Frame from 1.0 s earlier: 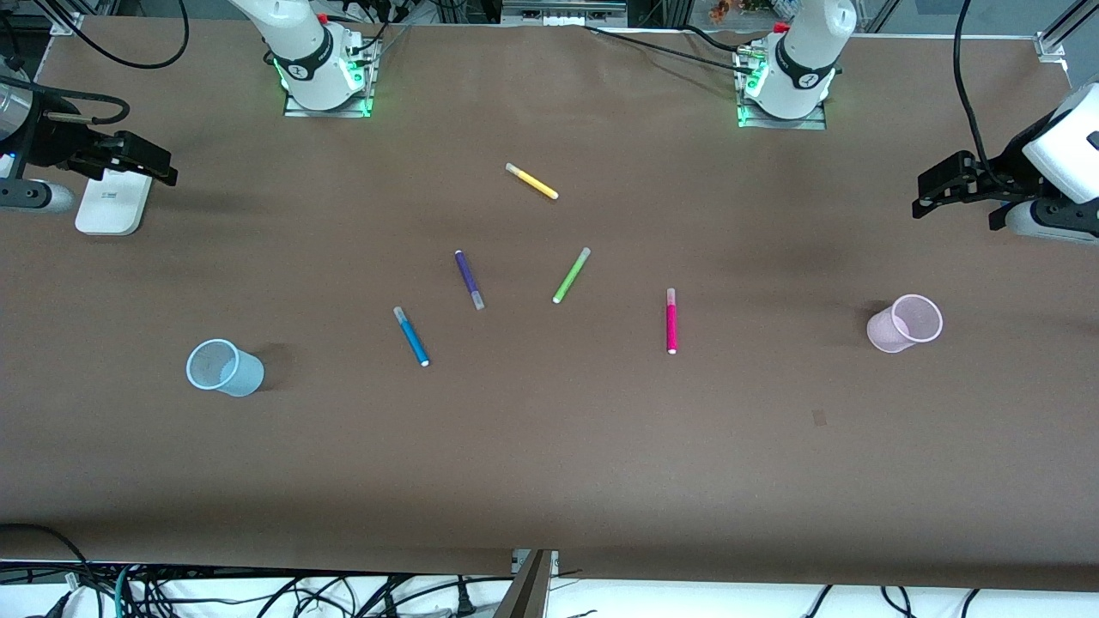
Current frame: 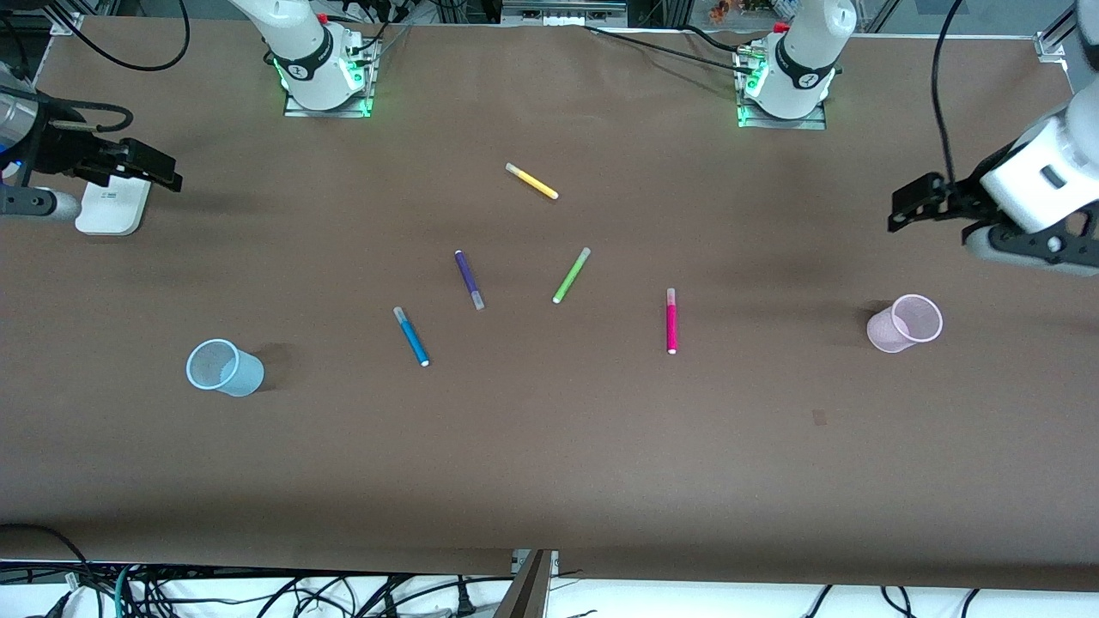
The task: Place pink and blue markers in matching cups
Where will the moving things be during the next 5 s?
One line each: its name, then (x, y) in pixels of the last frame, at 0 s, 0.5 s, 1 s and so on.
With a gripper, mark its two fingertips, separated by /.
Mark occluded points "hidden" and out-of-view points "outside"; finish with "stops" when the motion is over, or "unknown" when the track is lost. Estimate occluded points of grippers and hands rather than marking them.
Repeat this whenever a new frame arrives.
blue marker: (412, 336) (412, 336) (412, 336) (412, 336) (412, 336) (411, 336) (409, 336) (405, 338) (351, 340) (261, 340) (176, 336)
pink marker: (671, 321) (671, 321) (671, 321) (671, 321) (671, 321) (673, 322) (728, 304) (860, 270) hidden hidden hidden
robot's left gripper: (894, 224)/(961, 236) (779, 303)/(836, 310) (674, 318)/(724, 319) (657, 317)/(703, 316) (648, 316)/(689, 315) (662, 319)/(676, 318) (696, 310)/(705, 310) (870, 261)/(880, 265) (947, 262)/(956, 269) (962, 287)/(971, 294) (944, 295)/(953, 302)
robot's right gripper: (110, 180)/(175, 185) (174, 224)/(234, 225) (273, 289)/(327, 283) (344, 320)/(392, 307) (369, 343)/(414, 329) (386, 349)/(429, 335) (391, 344)/(427, 332) (403, 341)/(411, 338) (349, 340)/(356, 335) (236, 329)/(243, 322) (171, 341)/(177, 333)

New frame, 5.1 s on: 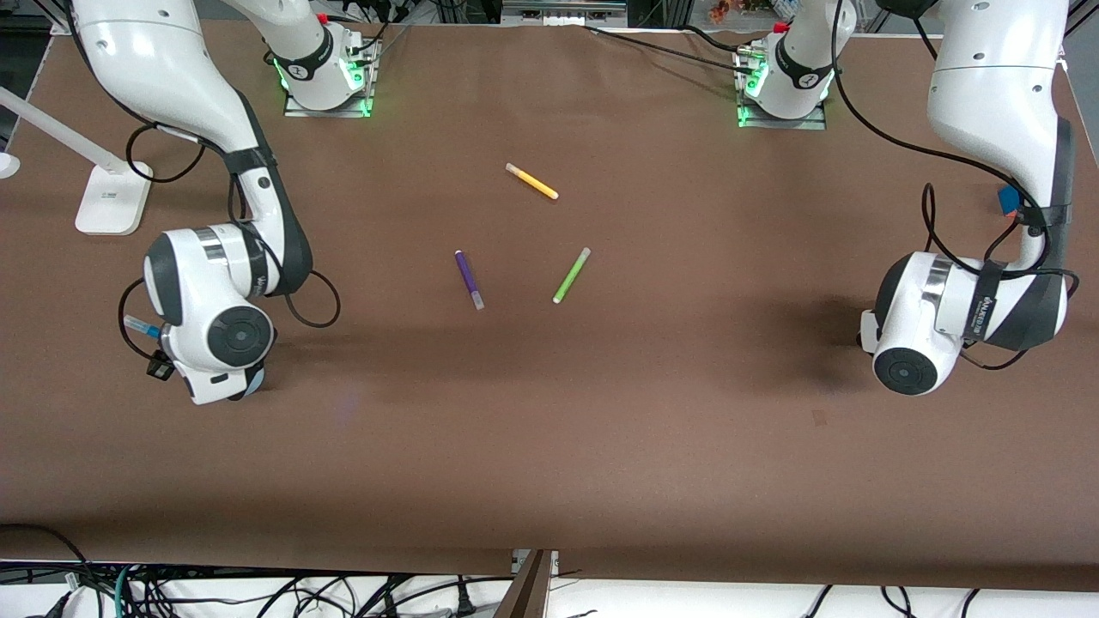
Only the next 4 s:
blue marker: (156, 335) (157, 340) (161, 345) hidden hidden hidden (213, 366) stops
robot's left gripper: (942, 295)/(952, 303) (923, 297)/(963, 329) (885, 305)/(945, 328) (926, 264)/(995, 278) (906, 228)/(971, 239) (903, 222)/(971, 233) (904, 221)/(972, 233) (912, 221)/(980, 234) (915, 221)/(983, 234)
robot's right gripper: (166, 344)/(172, 335) (167, 349)/(171, 340) (171, 356)/(174, 348) (175, 369)/(182, 345) (176, 381)/(196, 332) (169, 352)/(207, 305) (133, 296)/(194, 262) (118, 213)/(188, 207) (73, 160)/(147, 161)

